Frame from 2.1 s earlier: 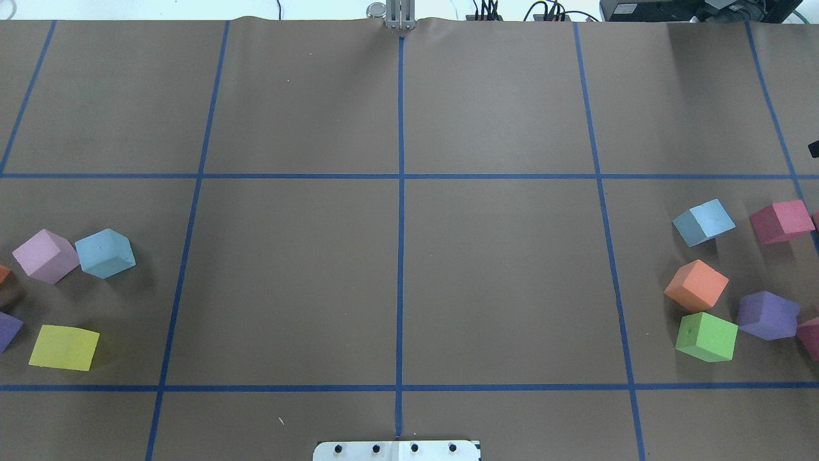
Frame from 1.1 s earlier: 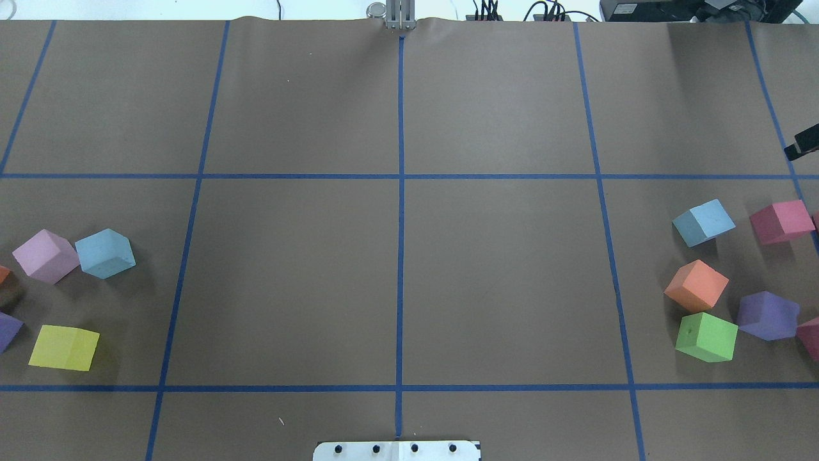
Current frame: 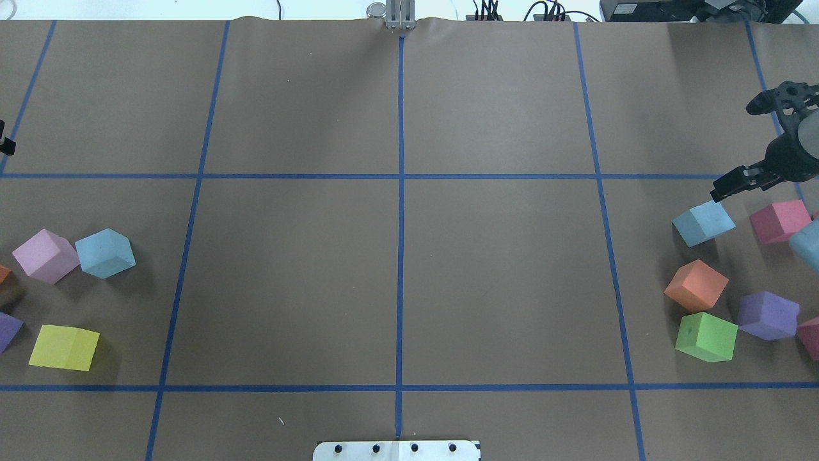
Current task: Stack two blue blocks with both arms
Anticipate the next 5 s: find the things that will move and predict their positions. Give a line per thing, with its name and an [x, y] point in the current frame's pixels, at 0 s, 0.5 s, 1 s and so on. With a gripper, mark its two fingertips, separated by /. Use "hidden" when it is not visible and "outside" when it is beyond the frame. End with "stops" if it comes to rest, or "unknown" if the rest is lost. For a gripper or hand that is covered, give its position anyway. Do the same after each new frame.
light blue block: [704, 223] [704, 223] [704, 223] [704, 223] [704, 223] [704, 223] [700, 223] [677, 207] [636, 196] [562, 217] [498, 239]
robot's left gripper: outside/[10, 151] outside/[11, 152] outside/[10, 153] outside/[10, 154] outside/[10, 154] outside/[10, 155] outside/[10, 155] outside/[18, 161] outside/[45, 184] [17, 214]/[70, 199] [42, 232]/[95, 216]
robot's right gripper: [715, 197]/[760, 185] [690, 207]/[732, 196] [684, 212]/[726, 200] [682, 214]/[724, 201] [686, 217]/[726, 203] [685, 224]/[721, 211] [682, 224]/[709, 213] [665, 211]/[691, 200] [613, 193]/[643, 186] [522, 214]/[555, 212] [481, 231]/[514, 231]

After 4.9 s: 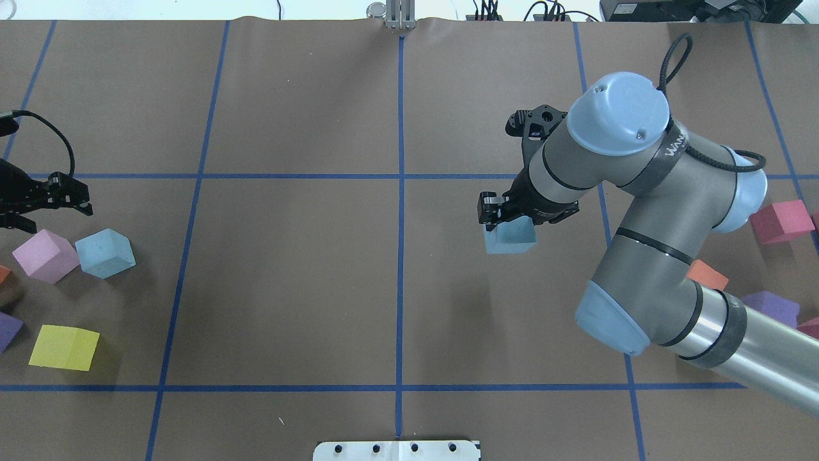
light blue block: [509, 232] [472, 253] [442, 263] [433, 258] [429, 250] [418, 245] [409, 240] [401, 236] stops
light blue block: [105, 254] [105, 254] [105, 254] [105, 254] [105, 254] [105, 254] [112, 252] [118, 250] [128, 241] [171, 209] [226, 177]
robot's left gripper: [35, 227]/[88, 211] [56, 246]/[107, 230] [62, 260]/[113, 244] [69, 263]/[119, 247] [79, 258]/[128, 243] [83, 256]/[130, 243] [93, 253]/[132, 242] [104, 252]/[135, 243] [113, 243]/[144, 234] [158, 208]/[191, 197] [215, 172]/[247, 166]
robot's right gripper: [491, 225]/[524, 225] [451, 248]/[484, 249] [425, 255]/[458, 257] [416, 251]/[449, 253] [414, 246]/[446, 245] [404, 240]/[435, 240] [393, 235]/[424, 236] [386, 232]/[416, 232] [384, 231]/[422, 232] [383, 208]/[431, 210] [427, 168]/[476, 171]

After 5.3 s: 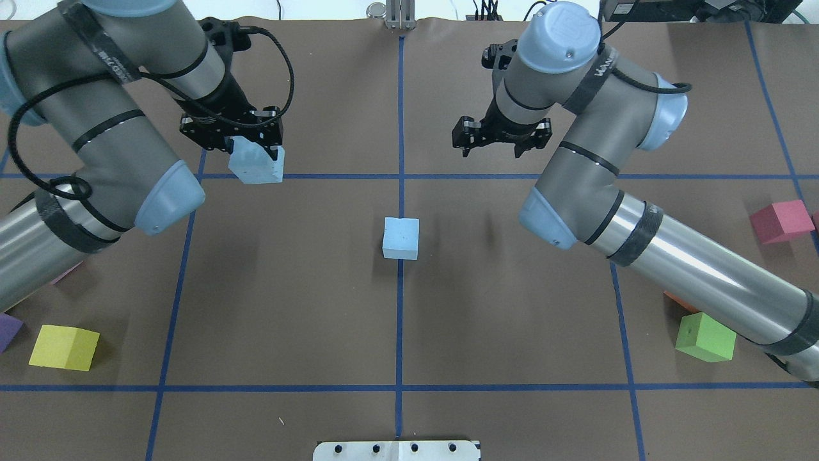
light blue block: [256, 160] [309, 174] [362, 188] [382, 208] [394, 225] stops
robot's left gripper: [242, 159]/[273, 157] [299, 160]/[330, 160] [347, 183]/[377, 182] [369, 203]/[400, 204] [379, 220]/[409, 220] [382, 224]/[412, 224] [385, 223]/[414, 223] [380, 218]/[418, 219] [371, 211]/[421, 212] [332, 178]/[385, 179] [211, 103]/[267, 113]
robot's right gripper: [465, 153]/[513, 153] [524, 133]/[571, 131] [531, 132]/[577, 129] [532, 131]/[578, 129] [532, 131]/[578, 129] [532, 131]/[578, 129] [532, 131]/[578, 128] [532, 131]/[579, 129] [532, 131]/[579, 129] [563, 131]/[610, 126] [647, 111]/[697, 107]

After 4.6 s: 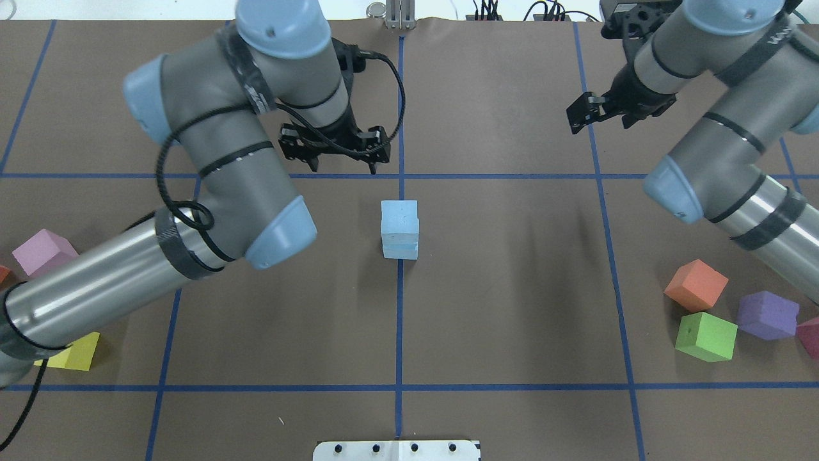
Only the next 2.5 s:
robot's left gripper: [320, 168]/[373, 171] [185, 90]/[241, 102] [10, 41]/[63, 58] outside outside outside
robot's right gripper: [574, 129]/[622, 123] [663, 110]/[714, 107] [795, 134]/outside outside outside outside

